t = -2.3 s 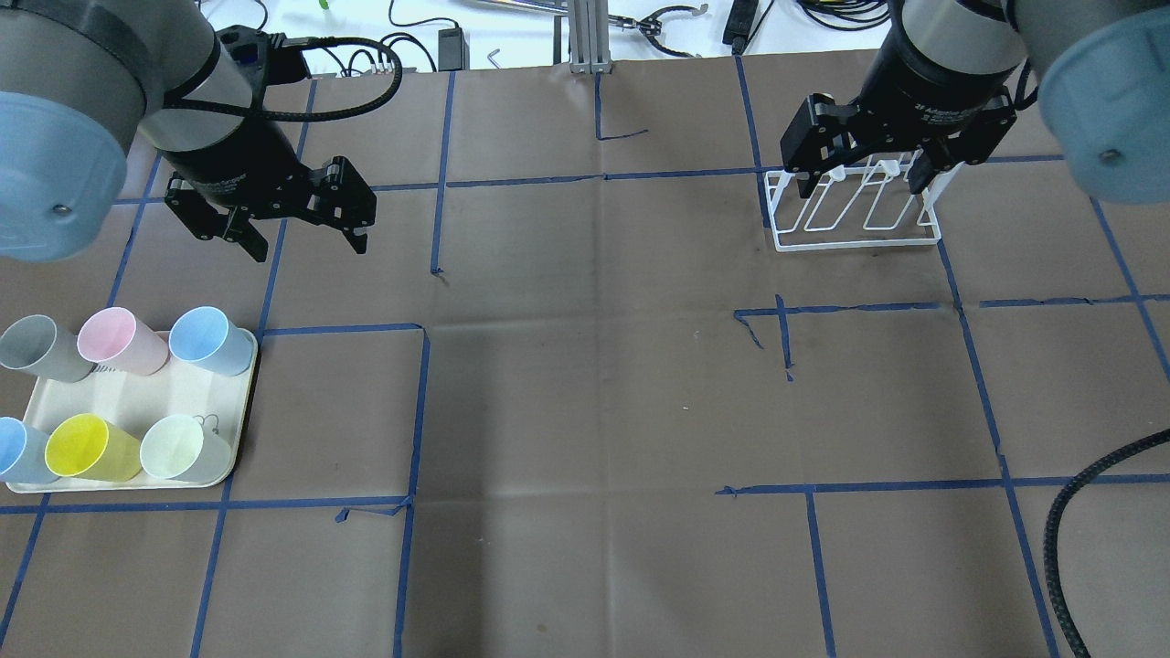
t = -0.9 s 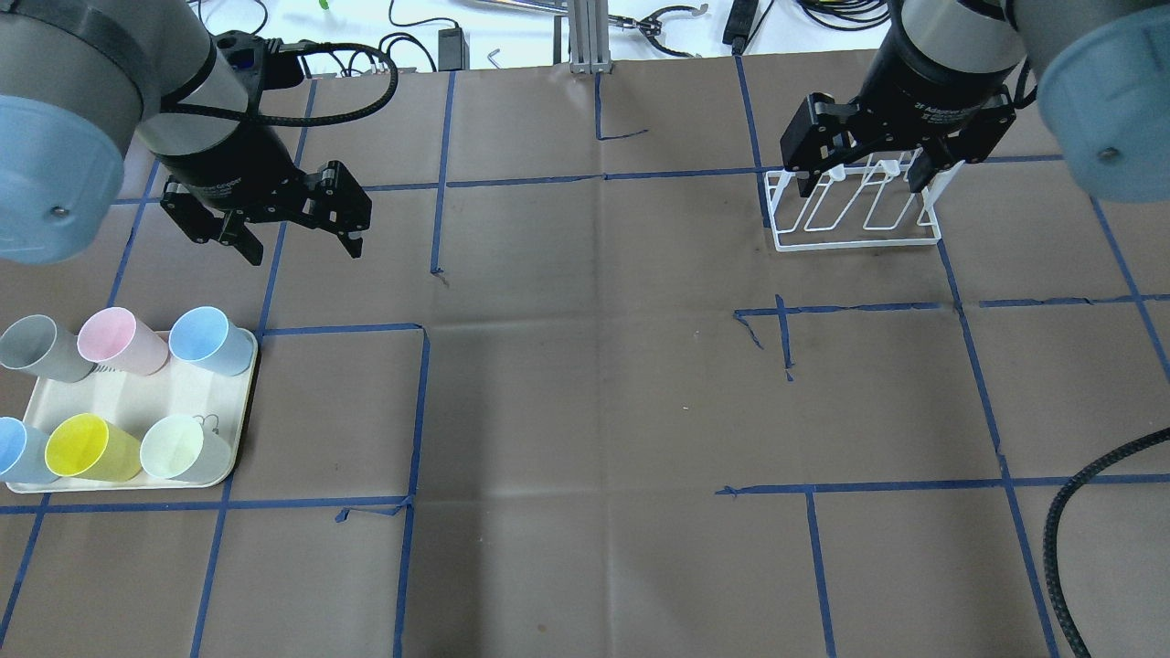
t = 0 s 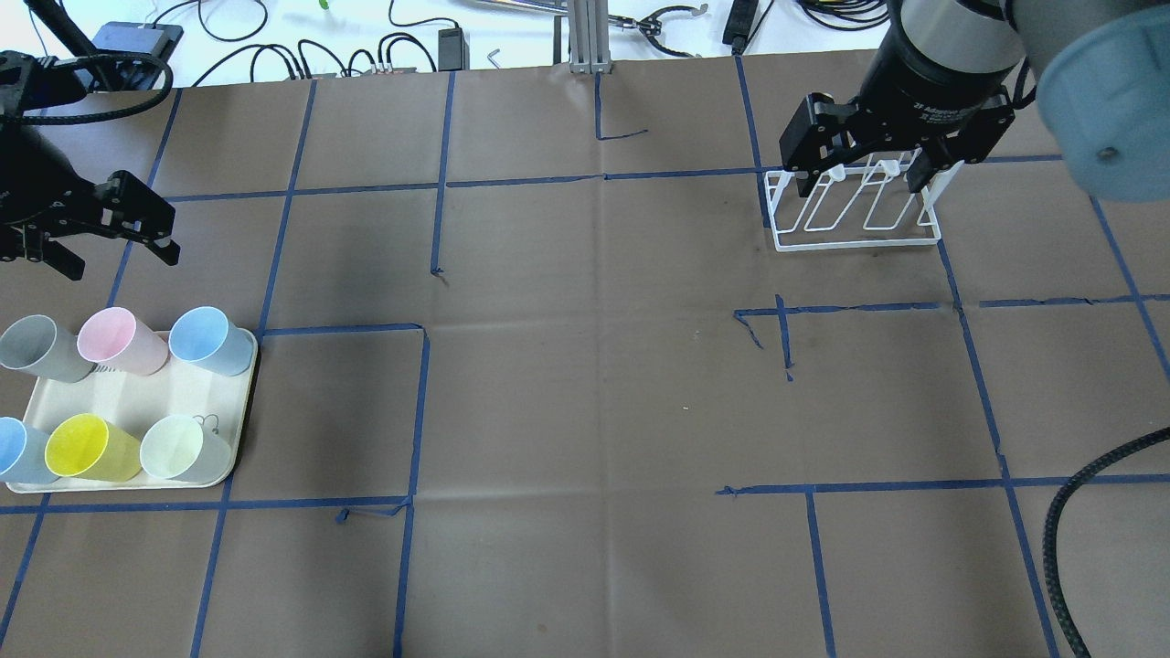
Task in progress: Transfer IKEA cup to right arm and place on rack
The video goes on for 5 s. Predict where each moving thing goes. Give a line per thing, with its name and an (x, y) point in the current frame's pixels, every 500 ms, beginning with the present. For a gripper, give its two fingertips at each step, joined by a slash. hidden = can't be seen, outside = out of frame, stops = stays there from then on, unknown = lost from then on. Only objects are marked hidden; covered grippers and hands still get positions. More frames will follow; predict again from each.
light blue cup: (212, 342) (212, 342) (212, 342) (212, 342) (212, 343) (192, 347) (152, 309) (155, 260) (255, 217) (351, 149) (439, 75)
robot's left gripper: (86, 274)/(173, 259) (124, 272)/(200, 265) (174, 302)/(240, 302) (195, 330)/(258, 330) (203, 347)/(259, 346) (204, 351)/(218, 352) (176, 311)/(178, 311) (169, 257)/(171, 257) (273, 207)/(275, 207) (373, 137)/(375, 136) (444, 76)/(446, 75)
robot's right gripper: (805, 190)/(904, 187) (804, 190)/(904, 188) (804, 191)/(903, 188) (774, 168)/(866, 168) (724, 136)/(805, 154) (679, 112)/(745, 155) (664, 97)/(710, 163) (679, 86)/(700, 167) stops

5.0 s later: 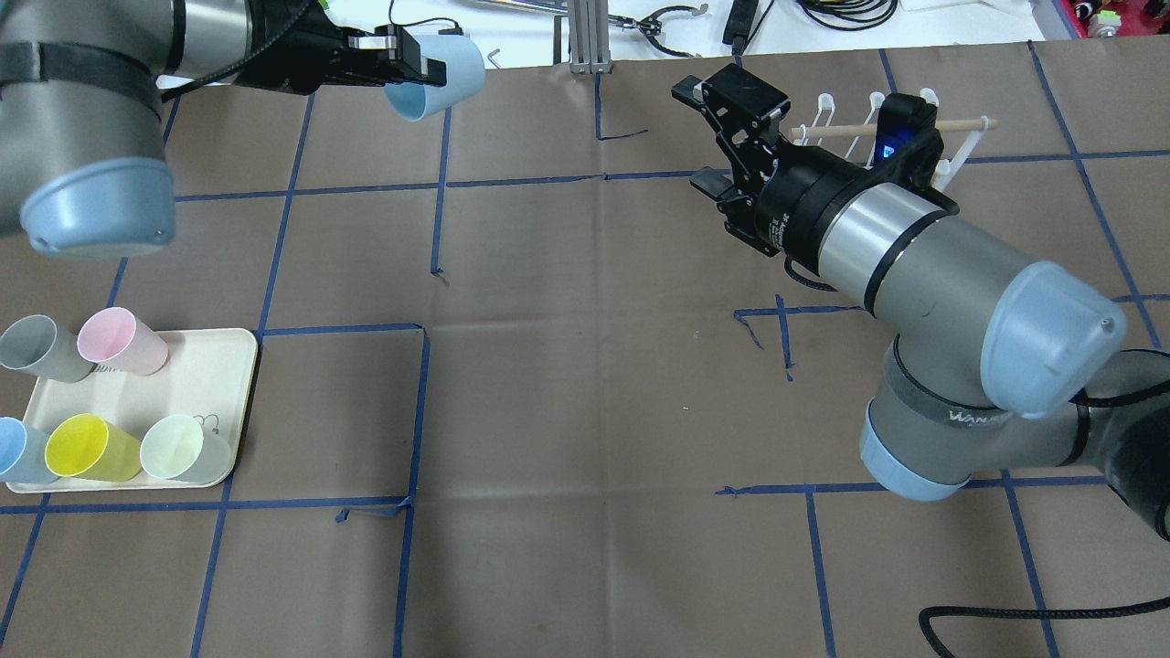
light blue cup: (437, 75) (475, 82) (533, 122) (581, 159) (587, 175) (587, 175) (587, 175) (587, 175) (587, 176) (587, 177) (593, 150)
robot's left gripper: (442, 76)/(443, 76) (488, 103)/(489, 103) (550, 162)/(552, 163) (591, 199)/(592, 200) (593, 207)/(595, 208) (593, 207)/(595, 209) (593, 207)/(595, 208) (593, 207)/(595, 208) (593, 205)/(595, 206) (572, 191)/(598, 209) (513, 169)/(564, 194)
robot's right gripper: (683, 88)/(697, 171) (687, 89)/(701, 171) (686, 95)/(695, 181) (659, 103)/(667, 190) (637, 118)/(649, 203) (610, 149)/(628, 231) (588, 140)/(608, 221) (583, 138)/(603, 214) (579, 146)/(595, 205) (579, 146)/(595, 205) (583, 117)/(601, 176)

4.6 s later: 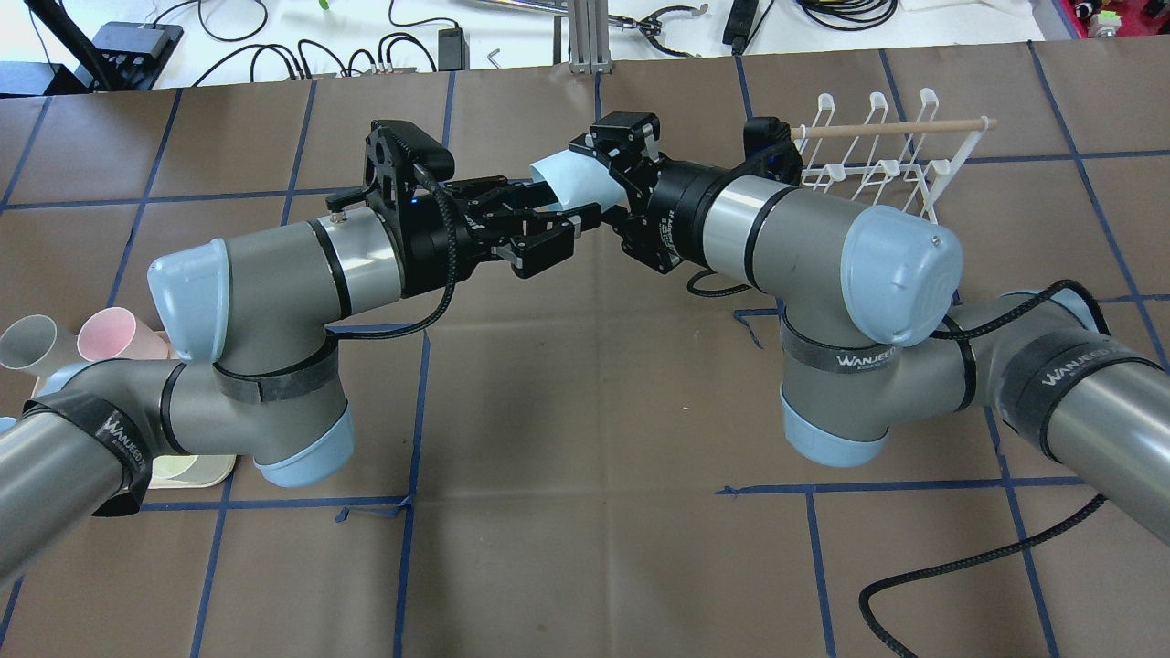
light blue cup: (587, 177) (593, 147) (654, 94) (761, 40) (807, 39) (837, 48) (830, 72) (820, 108) (816, 124) stops
robot's left gripper: (568, 189)/(598, 209) (502, 166)/(554, 191) (405, 136)/(456, 148) (340, 118)/(397, 103) (301, 158)/(373, 136) (252, 225)/(339, 204) (215, 239)/(306, 231) (126, 290)/(219, 286) (57, 377)/(147, 375) (92, 406)/(174, 404) (146, 430)/(219, 429)
robot's right gripper: (579, 145)/(595, 204) (585, 111)/(603, 169) (671, 43)/(698, 92) outside/(798, 29) (803, 12)/(854, 20) (812, 42)/(862, 44) (807, 61)/(856, 63) (802, 82)/(851, 85) (798, 76)/(863, 80) (811, 21)/(884, 24) outside

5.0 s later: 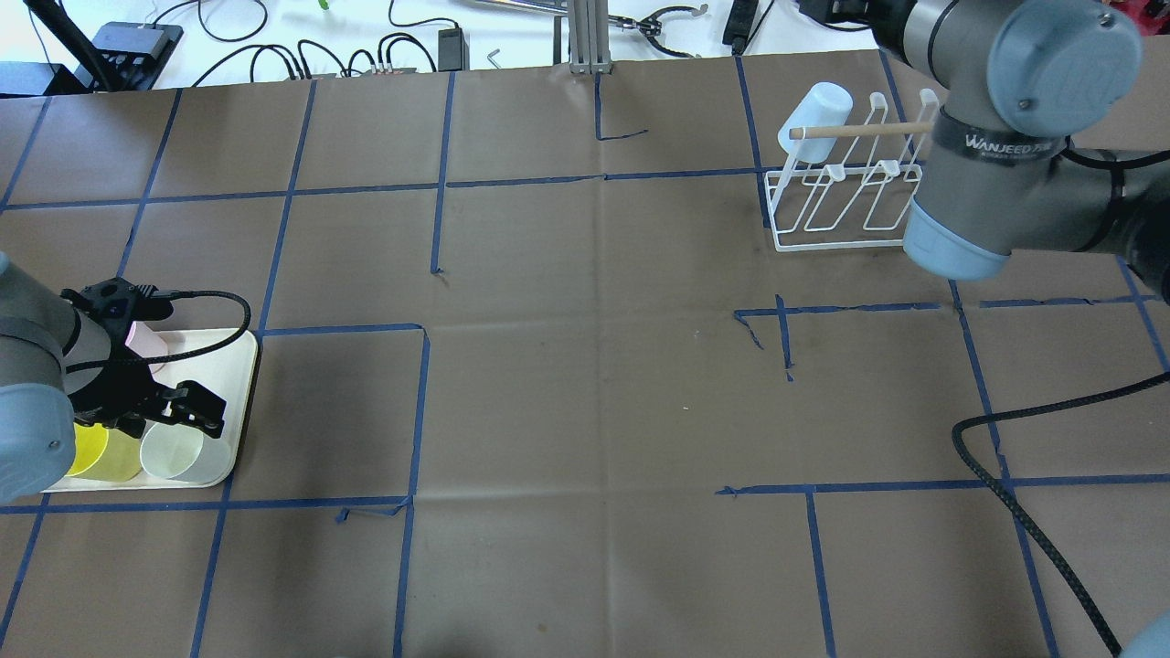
pale white cup: (186, 450) (186, 450) (183, 450) (174, 444) (144, 405) (135, 277) (200, 184) (332, 59) (410, 44) (455, 59) (491, 80)
robot's left gripper: (144, 429)/(217, 428) (174, 454)/(241, 454) (173, 461)/(232, 461) (192, 449)/(199, 449) (157, 386)/(159, 386) (150, 279)/(152, 279) (227, 157)/(229, 157) (336, 52)/(338, 51) (412, 43)/(413, 43) (478, 79)/(479, 80) (515, 105)/(516, 105)
robot's right gripper: outside outside/(822, 15) (696, 2)/(733, 81) (688, 15)/(697, 107) (688, 25)/(685, 118) (691, 27)/(688, 120) (695, 12)/(690, 106) (692, 16)/(688, 109) (660, 58)/(663, 149) (637, 79)/(638, 171) (618, 80)/(621, 172)

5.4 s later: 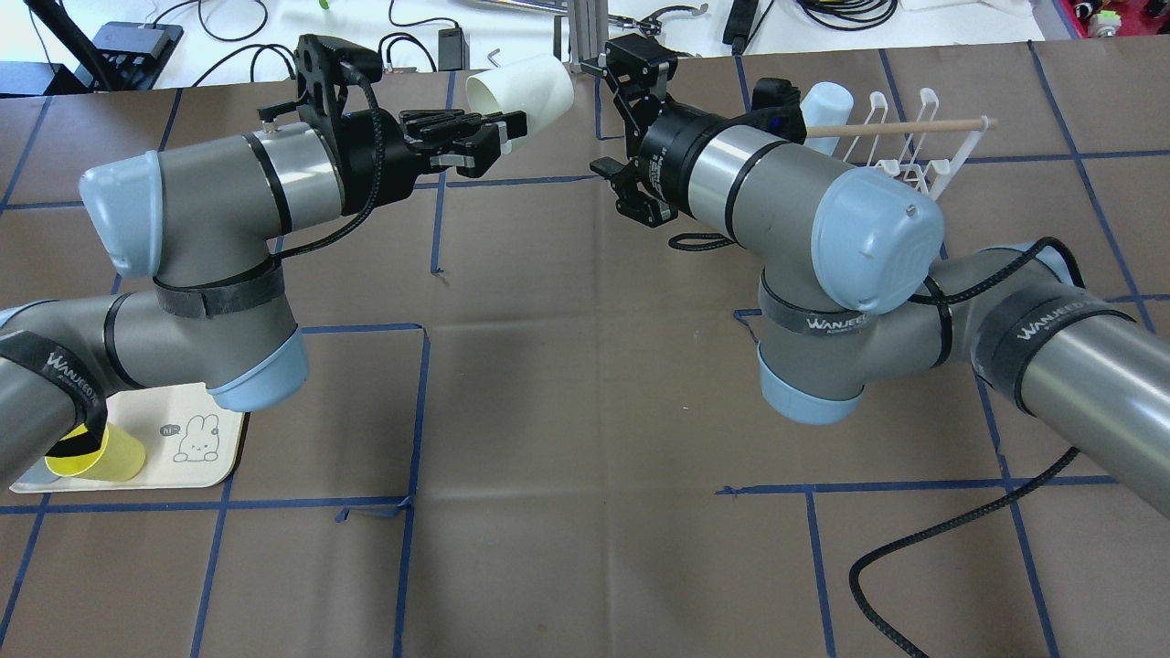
pale white cup: (521, 97) (521, 97) (521, 97) (521, 97) (522, 98) (523, 99) (521, 102) (520, 101) (594, 82) (714, 52) (835, 22)
robot's left gripper: (523, 120)/(525, 121) (524, 121)/(525, 121) (524, 121)/(525, 121) (524, 120)/(525, 121) (525, 120)/(526, 121) (526, 120)/(528, 121) (519, 114)/(531, 118) (479, 105)/(530, 117) (400, 98)/(451, 101) (330, 96)/(391, 79) (289, 159)/(366, 139)
robot's right gripper: (592, 68)/(598, 159) (568, 48)/(578, 137) (550, 48)/(565, 135) (531, 47)/(550, 131) (521, 52)/(540, 133) (518, 61)/(533, 123) (515, 62)/(530, 124) (512, 61)/(528, 122) (540, 46)/(554, 107) (652, 1)/(670, 57) outside/(859, 5)

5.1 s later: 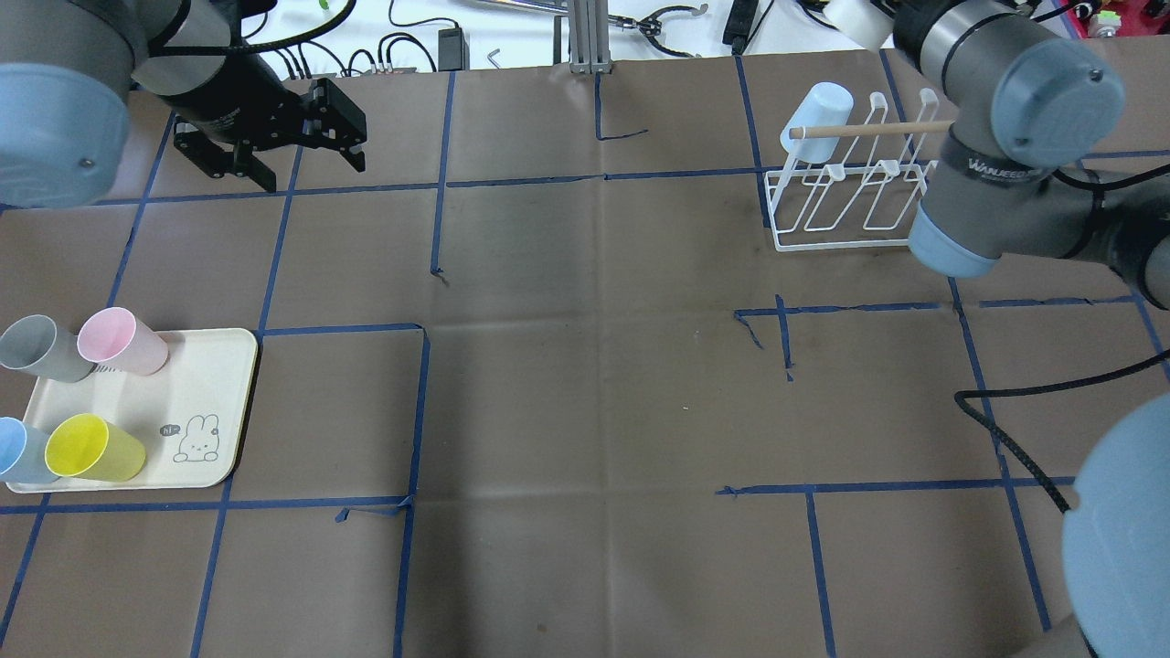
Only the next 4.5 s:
pale white cup: (865, 15) (913, 21) (946, 35) (944, 54) (941, 68) (932, 94) (923, 119) (912, 117) stops
robot's left gripper: (279, 183)/(359, 163) (262, 234)/(352, 218) (266, 232)/(357, 218) (265, 225)/(356, 211) stops
robot's right gripper: outside outside (932, 7)/(989, 4) (928, 37)/(983, 34) (923, 47)/(977, 44) (917, 58)/(969, 56) (911, 53)/(983, 50) (926, 8)/(1007, 5) (899, 27)/(980, 25) (865, 101)/(945, 102)

